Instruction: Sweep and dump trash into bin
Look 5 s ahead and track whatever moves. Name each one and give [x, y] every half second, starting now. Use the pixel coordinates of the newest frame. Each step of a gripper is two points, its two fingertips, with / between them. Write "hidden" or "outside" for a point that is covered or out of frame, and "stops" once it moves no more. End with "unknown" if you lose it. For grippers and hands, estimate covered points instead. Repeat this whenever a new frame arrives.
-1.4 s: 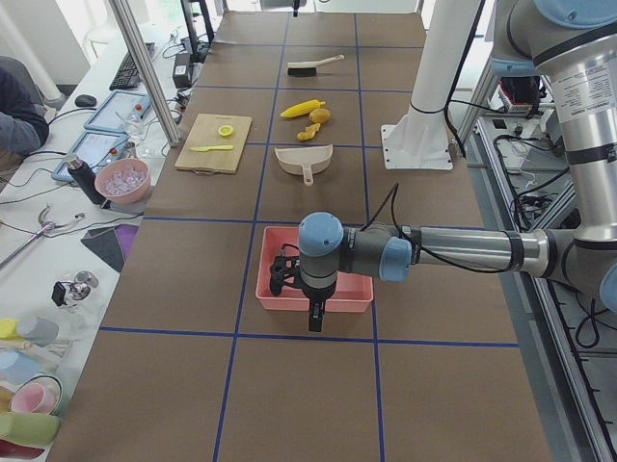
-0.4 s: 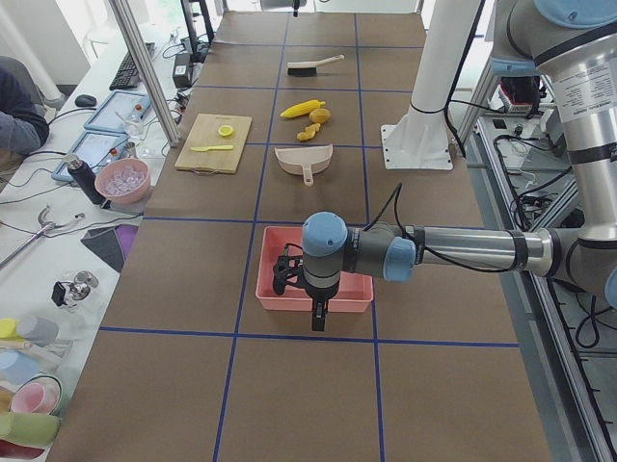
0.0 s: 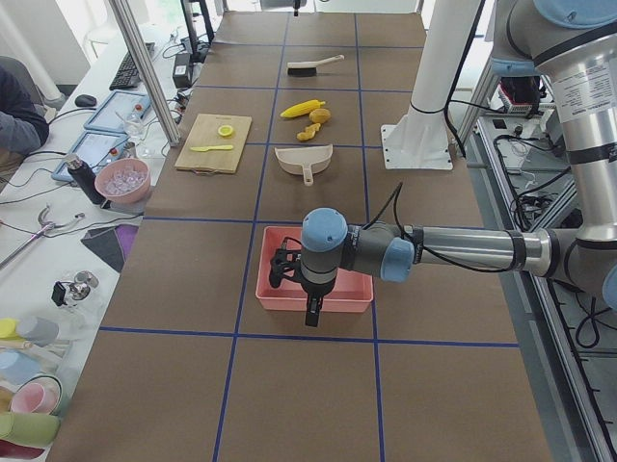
robot's left gripper: [311, 319]/[317, 287] [295, 291]/[309, 264] [293, 228]/[315, 211] [304, 184]/[329, 177] [302, 170]/[328, 169] [299, 165]/[324, 164] [294, 169]/[319, 167] [288, 173]/[312, 171] [290, 176]/[314, 174] [295, 176]/[318, 175] [295, 179]/[318, 177]
robot's right gripper: [297, 17]/[296, 10] [296, 16]/[296, 9] [298, 19]/[297, 11] [304, 41]/[304, 34] [316, 54]/[315, 46] [322, 63]/[320, 54] [328, 66]/[326, 57] [330, 68]/[329, 61] [331, 67]/[330, 63] stops

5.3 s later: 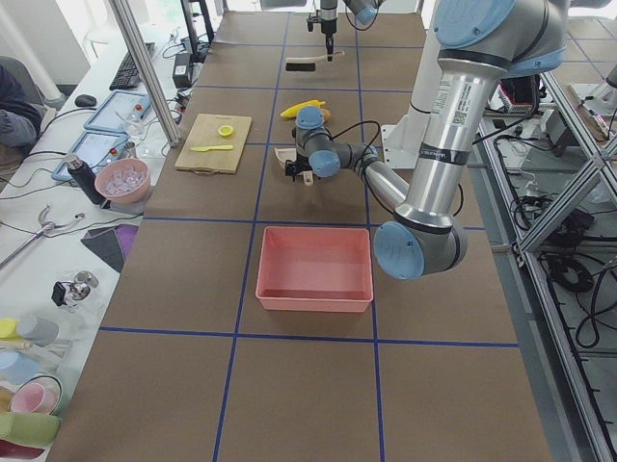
beige hand brush with black bristles: [309, 63] [307, 72] [306, 82] [306, 90] [307, 98] [313, 104] [320, 109] [324, 113] [323, 116] [317, 121] [310, 125]
yellow corn cob: [302, 109] [302, 109] [302, 109] [302, 110] [303, 112] [305, 118] [307, 123] [308, 127] [306, 131] [301, 137] [297, 144]
yellow-brown potato: [319, 115] [319, 115] [319, 116] [320, 116] [321, 118] [324, 123] [329, 128] [332, 131] [333, 134] stops
robot's right gripper: [332, 65]/[331, 62] [330, 73]/[329, 70] [328, 81]/[327, 77] [328, 90]/[327, 86] [330, 98]/[329, 94] [335, 104]/[334, 100] [338, 109]/[337, 105] [345, 114]/[344, 110] [345, 117]/[345, 114] [340, 125]/[340, 122] [334, 130]/[334, 128]

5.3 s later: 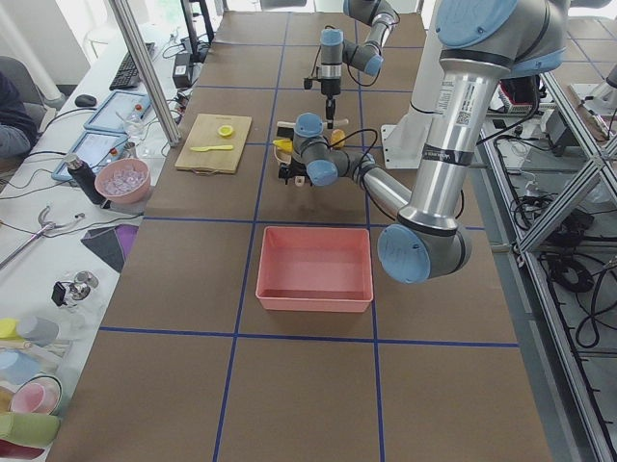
beige hand brush with black bristles: [307, 127] [306, 116] [305, 105] [312, 100] [327, 102] [342, 107] [352, 110] [348, 108] stops
robot's left gripper: [287, 182]/[310, 183] [287, 182]/[310, 184] [287, 182]/[310, 184] [287, 182]/[310, 183] [288, 182]/[311, 183] [288, 181]/[310, 183] [288, 180]/[310, 182] [288, 182]/[309, 184] [287, 183]/[307, 185] [280, 181]/[300, 183] [272, 178]/[292, 180]
robot's right gripper: [330, 131]/[331, 129] [320, 123]/[322, 122] [320, 102]/[322, 100] [338, 102]/[340, 100] [359, 111]/[362, 109] [372, 115]/[375, 112] [373, 113]/[375, 110] [368, 109]/[369, 106] [367, 108]/[368, 105] [366, 106]/[367, 103] [371, 104]/[372, 101]

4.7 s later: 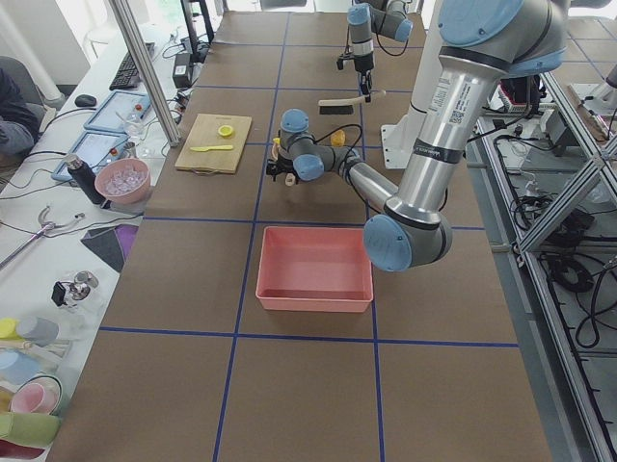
beige hand brush with black bristles: [346, 104] [348, 103] [351, 104] [356, 106] [360, 109] [360, 112] [357, 118] [349, 122] [336, 123] [337, 122] [347, 119]
robot's right gripper: [369, 104]/[370, 102] [372, 104]/[373, 101] [373, 103]/[374, 100] [379, 106]/[380, 103] [383, 109]/[384, 106] [383, 112]/[384, 109] [381, 118]/[382, 116] [374, 124]/[375, 121] [358, 125]/[359, 123] [344, 124]/[345, 122] [365, 119]/[367, 117]

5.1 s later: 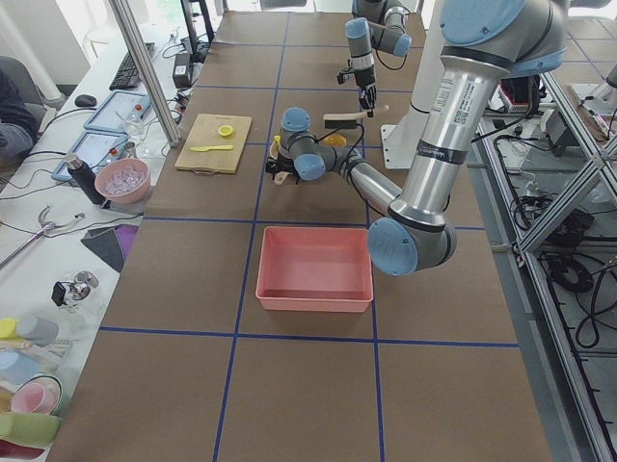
beige hand brush with black bristles: [350, 118] [348, 127] [346, 135] [333, 138] [319, 139] [312, 133] [306, 126] [302, 112] [304, 81] [302, 70] [299, 60]
robot's right gripper: [371, 119]/[373, 117] [382, 126]/[383, 124] [369, 140]/[371, 137] [355, 143]/[357, 141] [334, 144]/[336, 142] [324, 143]/[326, 140] [321, 133]/[324, 131] [330, 112]/[333, 109] [325, 79]/[326, 76] [323, 60]/[323, 57] [324, 52]/[323, 49]

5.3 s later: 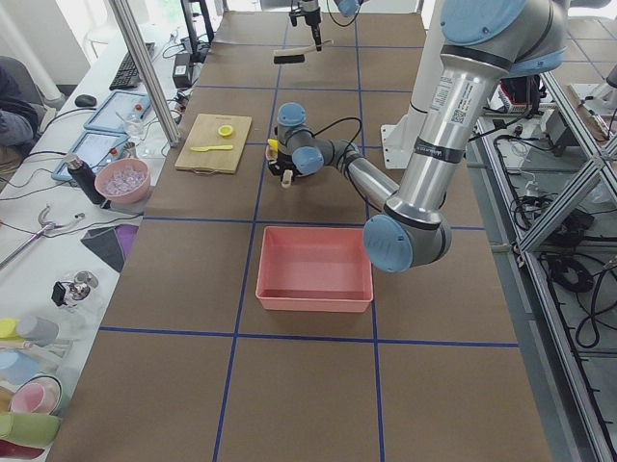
beige hand brush with black bristles: [298, 54] [298, 55] [299, 56] [299, 58] [301, 60] [303, 63] [304, 66] [305, 69] stops
robot's right gripper: [321, 52]/[320, 49] [315, 55]/[315, 52] [315, 57]/[316, 54] [320, 58]/[321, 55] [322, 61]/[322, 58] [323, 63]/[324, 60] [325, 64]/[325, 62] [325, 65]/[325, 60] stops

